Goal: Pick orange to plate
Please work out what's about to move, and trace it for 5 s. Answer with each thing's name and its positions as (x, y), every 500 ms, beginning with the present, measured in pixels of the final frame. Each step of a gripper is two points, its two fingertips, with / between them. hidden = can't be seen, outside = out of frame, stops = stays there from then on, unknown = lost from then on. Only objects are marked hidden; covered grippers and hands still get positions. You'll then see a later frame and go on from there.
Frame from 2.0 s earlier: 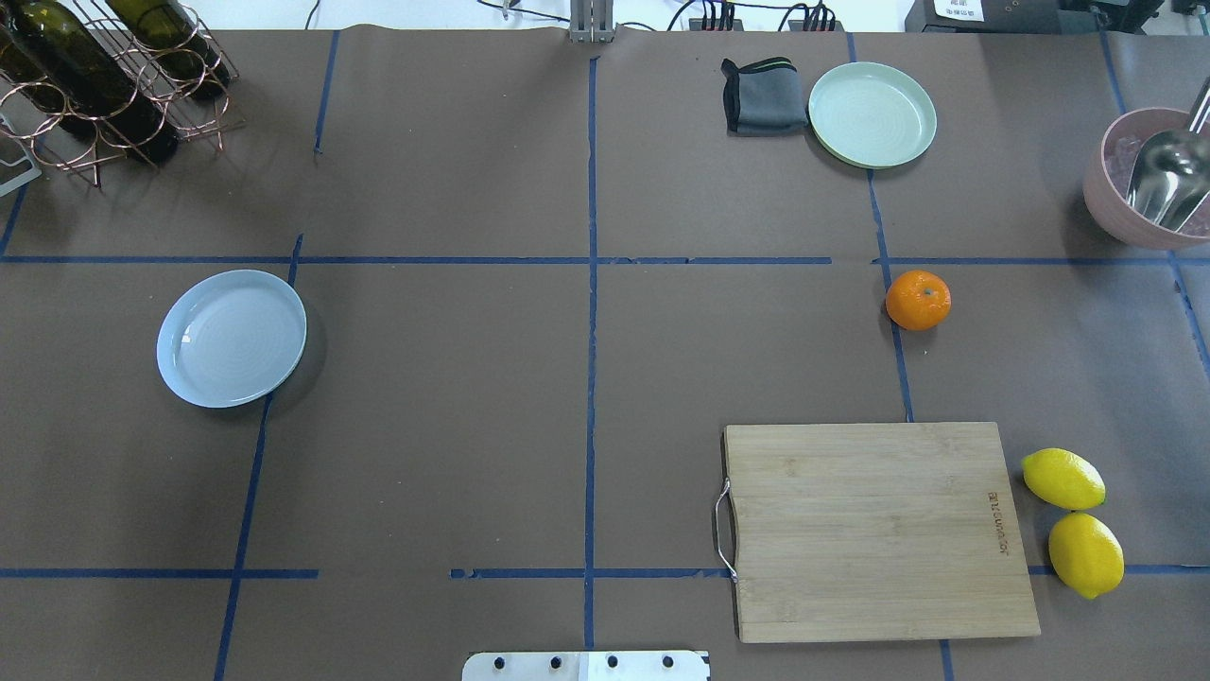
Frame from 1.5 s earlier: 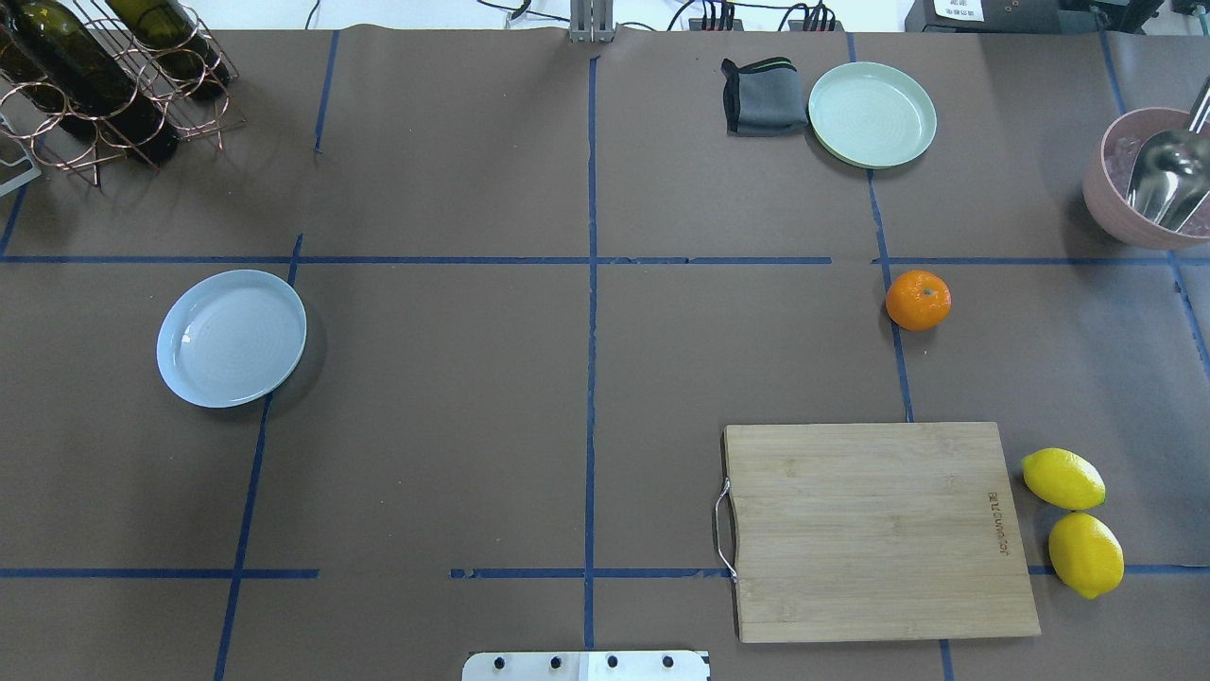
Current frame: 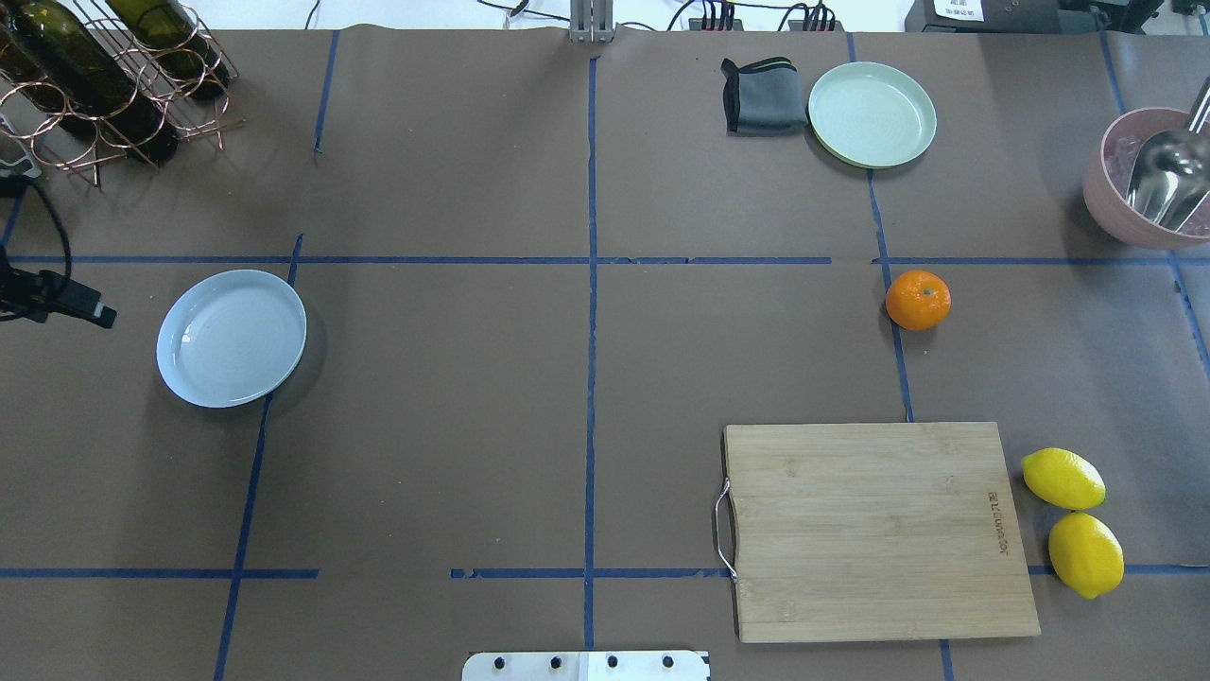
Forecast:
light blue plate: (231, 339) (231, 339) (231, 339) (233, 339) (274, 322) (417, 313) (571, 337) (590, 346) stops
robot's left gripper: (51, 315)/(113, 321) (107, 319)/(167, 322) (130, 323)/(182, 326) (152, 331)/(188, 334) (199, 323)/(201, 323) (382, 310)/(384, 309) (520, 366)/(522, 366) (523, 367)/(525, 366) (517, 361)/(538, 353) (509, 361)/(551, 344) (509, 362)/(553, 343)
robot's right gripper: outside outside outside outside outside outside outside outside (1197, 301)/outside (1041, 293)/(1107, 278) (927, 298)/(997, 290)

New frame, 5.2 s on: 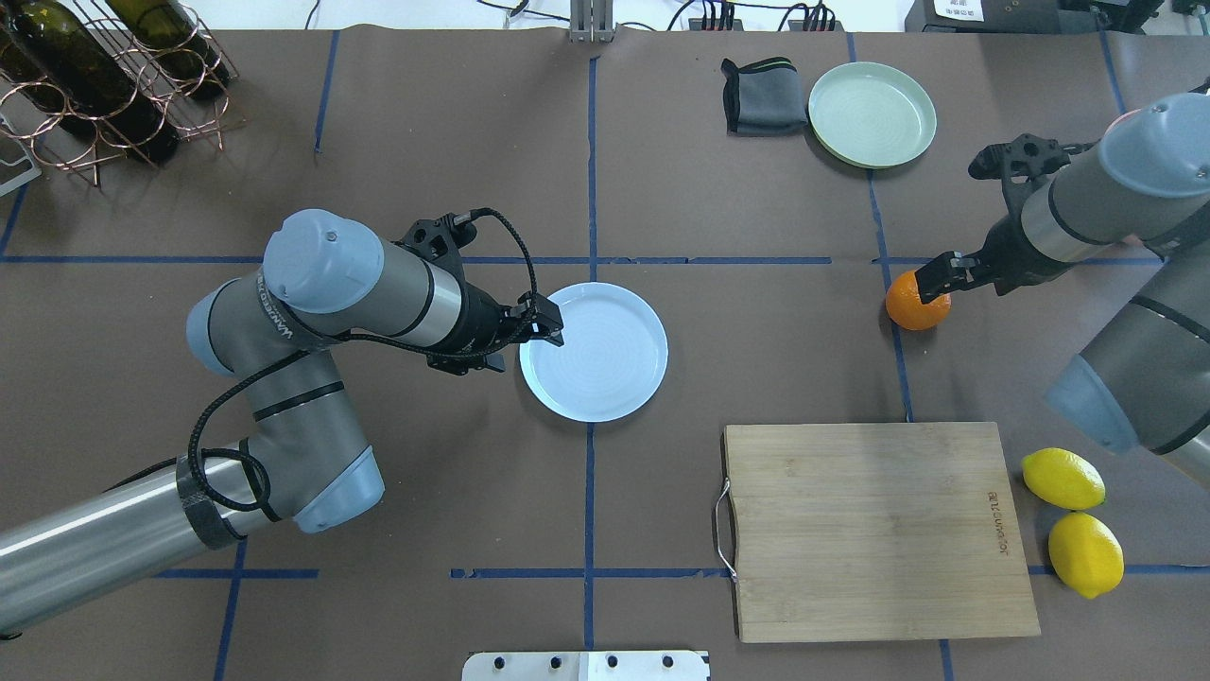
orange: (917, 301) (917, 301) (917, 301) (908, 298) (839, 285) (704, 318) (611, 350) stops
robot's left gripper: (497, 364)/(558, 338) (496, 365)/(557, 339) (497, 363)/(557, 337) (498, 359)/(559, 333) (436, 292)/(499, 261) (338, 264)/(400, 241) (332, 270)/(393, 247) (331, 271)/(393, 248) (331, 271)/(392, 249) (297, 272)/(359, 259) (134, 253)/(195, 266)
robot's right gripper: (907, 289)/(976, 284) (891, 289)/(957, 286) (886, 304)/(951, 301) (877, 301)/(930, 298) (777, 278)/(830, 286) (620, 325)/(675, 336) (580, 348)/(635, 357) (577, 342)/(632, 351) (569, 335)/(635, 345) (611, 300)/(683, 315) (848, 237)/(925, 251)

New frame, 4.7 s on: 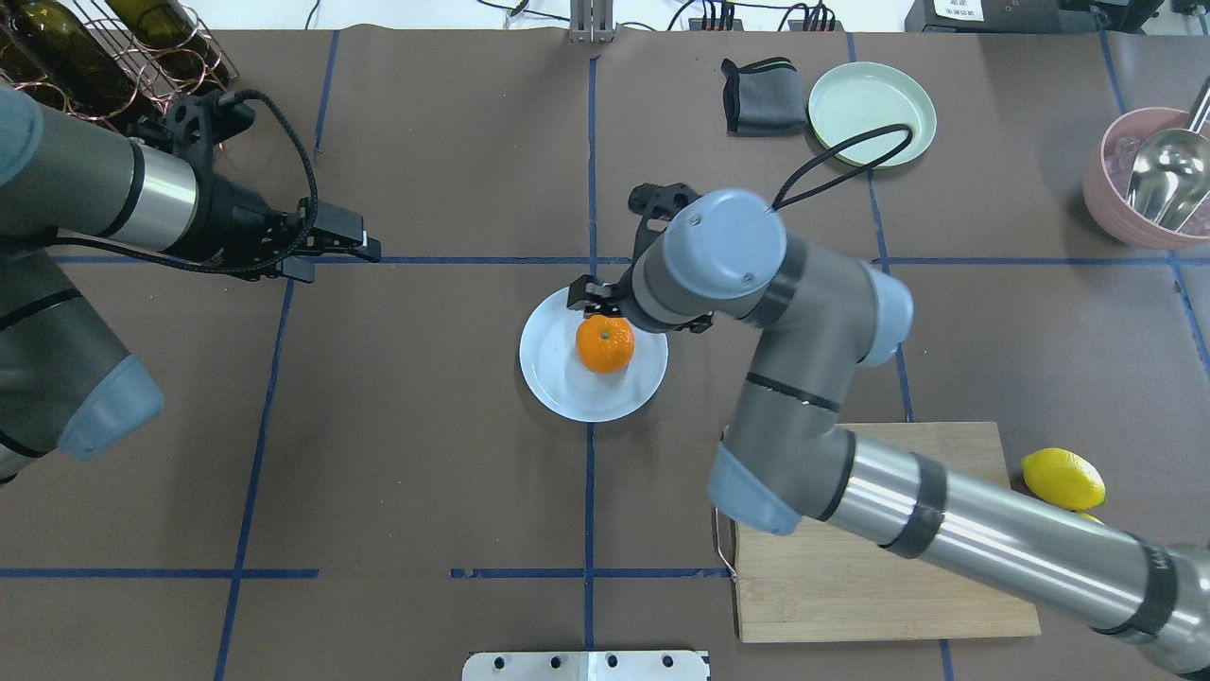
robot's left gripper: (258, 268)/(319, 265) (68, 243)/(130, 264) outside outside outside outside outside outside outside outside outside
robot's right gripper: (661, 278)/(736, 296) (939, 226)/(1015, 233) (1179, 213)/outside outside outside outside outside outside outside outside outside

